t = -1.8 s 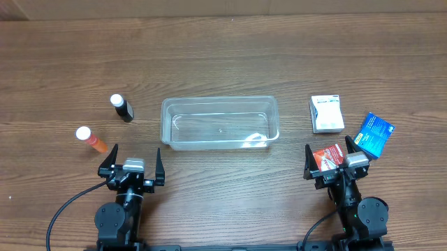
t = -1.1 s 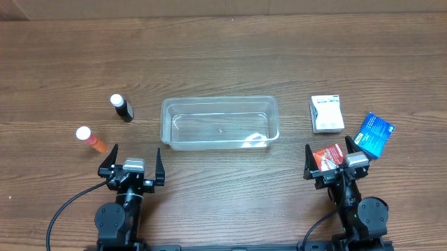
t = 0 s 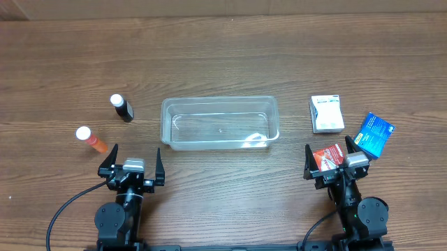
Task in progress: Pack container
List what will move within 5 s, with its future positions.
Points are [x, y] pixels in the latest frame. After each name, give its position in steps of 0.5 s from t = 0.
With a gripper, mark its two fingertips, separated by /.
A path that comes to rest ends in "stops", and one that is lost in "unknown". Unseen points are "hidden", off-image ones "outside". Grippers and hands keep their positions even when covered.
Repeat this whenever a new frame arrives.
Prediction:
dark bottle with white cap: [122, 108] [122, 108] [122, 108] [122, 108] [122, 108] [122, 108] [122, 108] [122, 107] [123, 103] [123, 99] [145, 86]
robot's left gripper: [118, 146]/[157, 150] [117, 146]/[156, 149] [114, 146]/[152, 145] [111, 117]/[149, 112] [106, 99]/[144, 91] [85, 85]/[120, 70] [99, 100]/[131, 86] [102, 109]/[129, 98] [114, 105]/[126, 100] [119, 100]/[127, 98] [139, 72]/[148, 71]
robot's right gripper: [309, 146]/[346, 138] [309, 146]/[346, 138] [320, 141]/[355, 142] [325, 125]/[363, 129] [313, 115]/[350, 119] [325, 110]/[359, 122] [327, 115]/[359, 127] [326, 117]/[359, 130] stops

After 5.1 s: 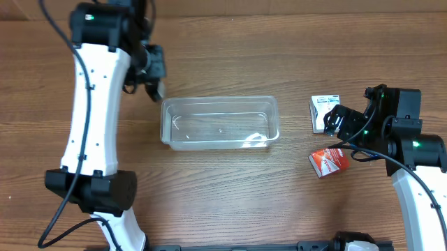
dark bottle with white cap: [153, 86] [183, 117] [177, 120] [175, 117] stops
robot's left gripper: [149, 80]/[158, 79] [181, 107]/[189, 108] [173, 113]/[181, 113] [170, 109]/[178, 108] [164, 110]/[182, 109] [150, 92]/[182, 90] [79, 132]/[124, 115] [58, 145]/[91, 120] [76, 147]/[106, 126] [86, 142]/[100, 133] [90, 140]/[97, 135]

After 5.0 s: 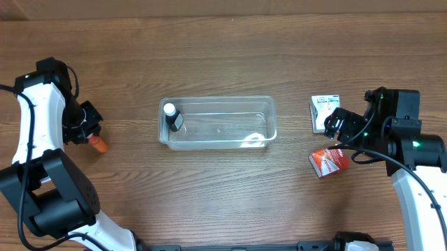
orange tube with white cap: [93, 139] [109, 112] hidden hidden [169, 129] stops
robot's left gripper: [90, 140]/[97, 135] [108, 114]/[115, 110] [144, 118]/[153, 116] [156, 128]/[164, 127] [167, 131]/[175, 131] [167, 132]/[174, 132] [162, 131]/[182, 129] [161, 97]/[185, 96] [111, 59]/[149, 50] [86, 60]/[125, 47] [86, 60]/[125, 47]
robot's right gripper: [327, 122]/[360, 135] [327, 122]/[360, 135] [327, 122]/[360, 135] [327, 122]/[360, 135] [327, 122]/[360, 135] [327, 122]/[360, 135] [327, 122]/[360, 135] [326, 123]/[359, 136] [335, 97]/[371, 109] [323, 104]/[356, 110] [314, 113]/[345, 117]

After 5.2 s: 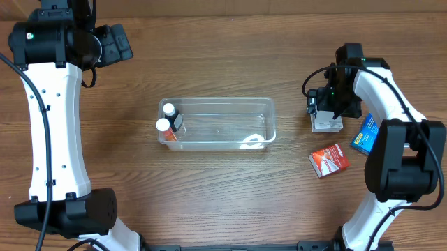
white box: [327, 114] [326, 113] [325, 112] [320, 105] [293, 92] [252, 102] [254, 118] [256, 122] stops
robot's right gripper: [310, 111]/[341, 114] [308, 116]/[339, 120] [313, 117]/[331, 120] [313, 121]/[332, 124] [279, 98]/[300, 96] [241, 113]/[261, 111] [243, 123]/[263, 122] [238, 127]/[269, 126] [241, 116]/[273, 114] [356, 69]/[387, 95] [371, 121]/[394, 149]

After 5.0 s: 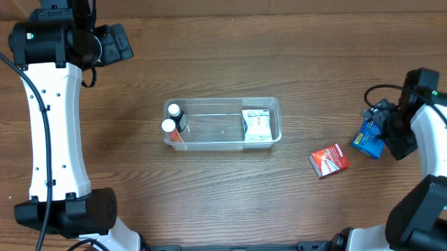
blue box: [373, 135] [373, 135] [373, 135] [373, 135] [373, 123] [373, 102] [309, 104] [228, 112] [228, 120] [228, 123] [227, 126]
robot's right gripper: [370, 123]/[392, 150] [362, 129]/[386, 154] [363, 133]/[388, 156] [357, 135]/[383, 155] [359, 137]/[378, 152] [363, 117]/[384, 132] [266, 103]/[292, 103] [222, 126]/[246, 127] [220, 130]/[243, 133] [217, 129]/[249, 133] [249, 112]/[284, 119]

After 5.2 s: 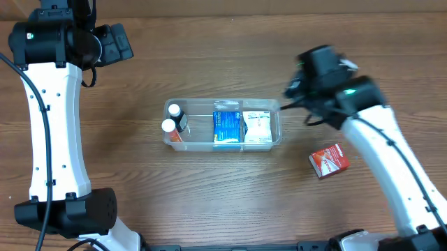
red box: [329, 161] [329, 161] [329, 161] [329, 161] [329, 161] [329, 161] [330, 140] [288, 99] [264, 107] [252, 123] [248, 127]
robot's right gripper: [298, 89]/[330, 110] [322, 126]/[339, 155] [320, 148]/[336, 176] [319, 147]/[334, 176] [319, 150]/[334, 178] [320, 153]/[333, 174] [321, 135]/[336, 150] [275, 92]/[299, 97] [244, 120]/[266, 120] [242, 125]/[270, 124] [245, 118]/[268, 117]

